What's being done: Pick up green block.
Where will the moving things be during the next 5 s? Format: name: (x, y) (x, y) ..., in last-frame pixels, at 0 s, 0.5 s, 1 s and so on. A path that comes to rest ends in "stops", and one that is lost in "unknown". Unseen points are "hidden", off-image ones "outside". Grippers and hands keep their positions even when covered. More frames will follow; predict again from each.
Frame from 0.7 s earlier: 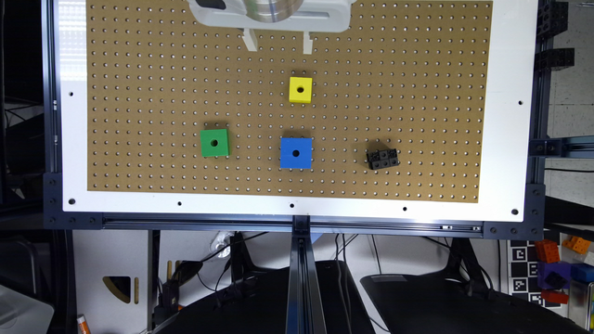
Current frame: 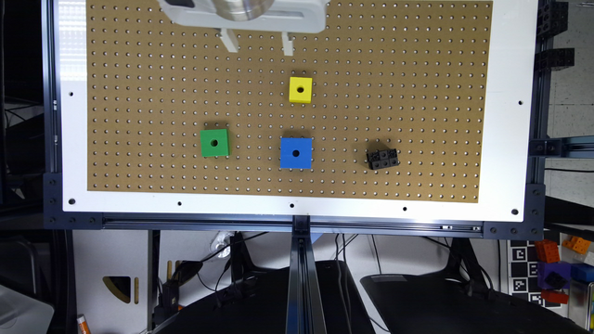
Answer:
gripper: (260, 45) (233, 75) (212, 98) (191, 109) (189, 119) (203, 128) (210, 130) (216, 132) (218, 147) stops

